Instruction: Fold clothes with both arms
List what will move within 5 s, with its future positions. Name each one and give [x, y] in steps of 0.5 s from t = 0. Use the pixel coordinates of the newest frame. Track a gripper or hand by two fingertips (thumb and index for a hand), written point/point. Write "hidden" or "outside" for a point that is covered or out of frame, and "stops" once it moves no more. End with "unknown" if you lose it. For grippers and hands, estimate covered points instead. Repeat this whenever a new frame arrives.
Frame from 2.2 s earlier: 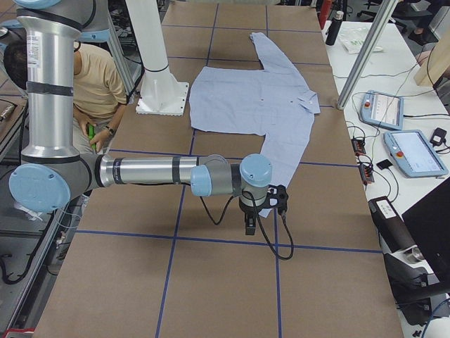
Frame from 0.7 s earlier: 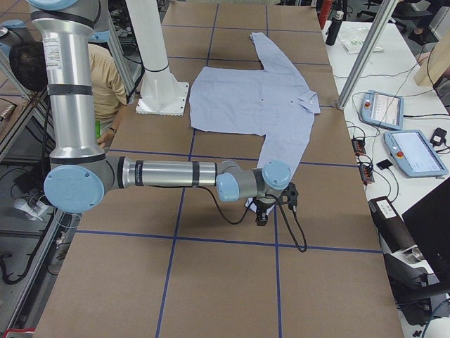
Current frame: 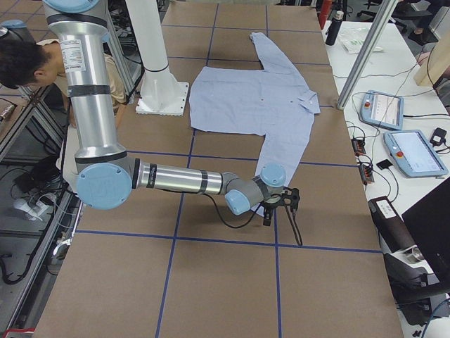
small yellow tool: hidden hidden [45, 128] hidden hidden hidden hidden [83, 136] [81, 134] [79, 132] [77, 130]
hand on the left: outside outside [46, 127]/[48, 133] [51, 127]/[52, 134] [59, 128]/[59, 134] outside outside outside outside outside [73, 121]/[71, 125]
hand on the right: outside outside outside outside [82, 129]/[79, 135] outside outside [82, 127]/[79, 132] [80, 124]/[78, 130] [78, 122]/[76, 128] [76, 119]/[74, 126]
robot's right gripper: [269, 203]/[267, 222] [267, 203]/[263, 221] [264, 202]/[261, 218] [265, 204]/[262, 217] [267, 204]/[264, 218] [268, 205]/[266, 217] [267, 207]/[266, 218] [267, 211]/[267, 212] [274, 195]/[273, 196] [284, 150]/[284, 151] [290, 108]/[290, 108]

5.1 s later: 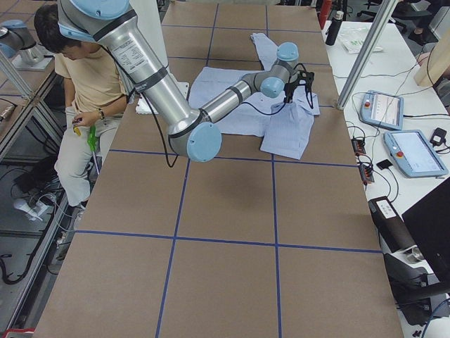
small yellow tool: [77, 130] [76, 129] [76, 128] [75, 129] [75, 129] [74, 129] [72, 128] [71, 128] [69, 125] hidden hidden
hand on the left: [73, 121]/[71, 125] [73, 121]/[71, 125] [73, 121]/[71, 125] [73, 122]/[70, 126] [73, 123]/[69, 127] [73, 124]/[69, 128] [71, 124]/[68, 129] [70, 124]/[68, 130] [65, 126]/[62, 135] [68, 128]/[65, 136] [74, 129]/[72, 137]
hand on the right: [75, 118]/[74, 125] [75, 118]/[73, 124] [75, 118]/[73, 124] [77, 120]/[76, 125] [78, 122]/[78, 126] [78, 123]/[76, 128] [77, 124]/[73, 131] [76, 125]/[69, 133] [74, 120]/[71, 127] [74, 121]/[73, 127] [75, 123]/[75, 129]
robot's left gripper: outside outside outside outside outside outside [272, 10]/[268, 15] [271, 22]/[268, 28] [269, 25]/[266, 31] [267, 29]/[265, 34] [264, 32]/[263, 36]
robot's right gripper: [290, 102]/[290, 102] [287, 78]/[287, 79] [282, 70]/[282, 70] [281, 69]/[281, 70] [282, 64]/[280, 71] [283, 58]/[278, 71] [282, 62]/[278, 76] [283, 66]/[278, 80] stops

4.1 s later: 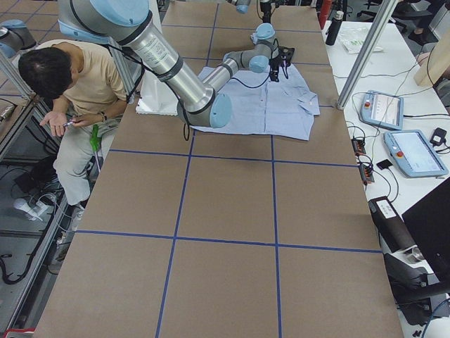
hand on the left: [64, 127]/[60, 136] [70, 128]/[67, 136] [75, 130]/[73, 137] [76, 127]/[74, 134] [73, 122]/[68, 127] [68, 115]/[63, 120] [61, 108]/[57, 112] [65, 111]/[60, 116] [69, 115]/[64, 120] [73, 119]/[69, 124] outside
hand on the right: [73, 119]/[72, 125] [74, 121]/[74, 128] [75, 124]/[75, 130] [77, 124]/[78, 131] [80, 124]/[83, 130] [81, 124]/[84, 129] [80, 124]/[81, 129] [80, 123]/[81, 128] [81, 121]/[81, 127] [82, 120]/[82, 125] outside
robot's left gripper: [269, 26]/[266, 31] [266, 30]/[264, 35] [264, 32]/[262, 36] [263, 33]/[262, 36] [263, 34]/[261, 37] [261, 36]/[261, 36] [259, 37]/[259, 37] [267, 33]/[267, 33] [275, 33]/[275, 33] [277, 56]/[277, 56] [284, 78]/[284, 78]
robot's right gripper: [282, 67]/[278, 81] [282, 69]/[277, 83] [280, 68]/[276, 82] [280, 67]/[275, 81] [280, 66]/[275, 80] [280, 65]/[275, 79] [278, 66]/[273, 81] [275, 81]/[270, 97] [277, 102]/[273, 118] [282, 138]/[280, 156] [282, 156]/[281, 175]

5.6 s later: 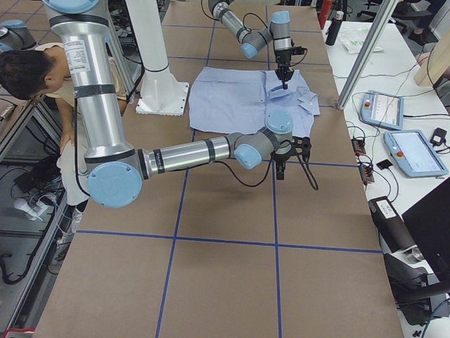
hand on the left: [68, 146]/[63, 153] [73, 139]/[69, 146] [77, 131]/[74, 139] [79, 124]/[76, 131] [81, 116]/[78, 124] [82, 116]/[79, 123] [82, 117]/[80, 123] [81, 118]/[80, 124] [80, 119]/[81, 126] stops
hand on the right: outside outside [74, 128]/[75, 136] [78, 123]/[78, 130] [82, 117]/[82, 123] [83, 114]/[84, 120] [82, 113]/[83, 120] [80, 115]/[80, 121] [78, 116]/[77, 122] [77, 114]/[75, 120] [77, 113]/[76, 119]
robot's left gripper: [285, 90]/[285, 90] [284, 96]/[286, 96] [282, 93]/[289, 93] [271, 79]/[276, 78] [265, 59]/[268, 58] [265, 55]/[268, 54] [264, 55]/[267, 54] [264, 55]/[267, 54] [264, 54]/[266, 53] [250, 51]/[253, 51] [230, 59]/[232, 62]
robot's right gripper: [282, 158]/[281, 177] [281, 161]/[280, 180] [280, 150]/[278, 168] [263, 117]/[255, 134] [229, 108]/[218, 122] [202, 111]/[190, 122] [198, 118]/[187, 129] [197, 121]/[189, 129] [194, 125]/[194, 125] [195, 121]/[195, 122] [197, 120]/[196, 120]

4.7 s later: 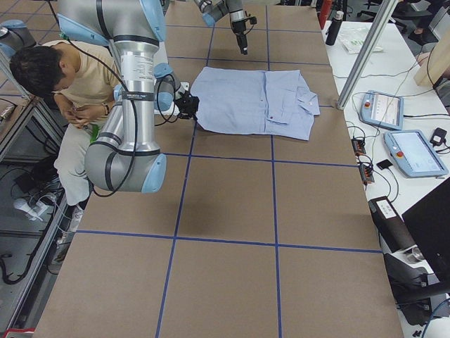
light blue shirt: [253, 103] [253, 103] [253, 103] [253, 103] [253, 103] [253, 102] [253, 102] [253, 101] [256, 100] [258, 99] [261, 99]
robot's left gripper: [243, 54]/[245, 55] [223, 61]/[225, 64] [212, 63]/[214, 67] [206, 65]/[208, 68] [205, 66]/[207, 70] [205, 68]/[206, 71] [205, 69]/[205, 69] [202, 63]/[202, 63] [207, 55]/[207, 55] [218, 50]/[218, 50] [223, 48]/[223, 48]
robot's right gripper: [196, 120]/[196, 120] [197, 120]/[196, 120] [196, 120]/[196, 120] [196, 120]/[196, 120] [196, 120]/[196, 120] [196, 120]/[196, 121] [196, 120]/[196, 120] [199, 115]/[199, 115] [207, 115]/[207, 115] [214, 113]/[214, 113] [218, 111]/[218, 111]

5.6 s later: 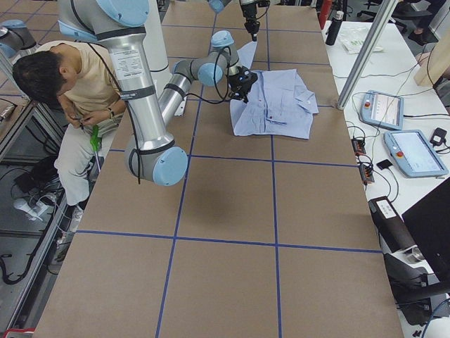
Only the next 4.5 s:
light blue shirt: [270, 99] [278, 101] [280, 101] stops
robot's left gripper: [254, 42]/[254, 42] [274, 41]/[275, 41] [280, 45]/[281, 45] [285, 51]/[285, 51] [291, 56]/[292, 56] [298, 62]/[298, 62] [298, 61]/[302, 62] [292, 52]/[295, 53] [286, 43]/[289, 43] [285, 38]/[287, 38]
robot's right gripper: [246, 103]/[246, 103] [275, 106]/[275, 106] [291, 109]/[291, 109] [299, 117]/[299, 118] [301, 122]/[300, 122] [305, 129]/[305, 129] [311, 118]/[305, 127] [297, 104]/[291, 112] [276, 112]/[275, 113] [271, 120]/[265, 127]

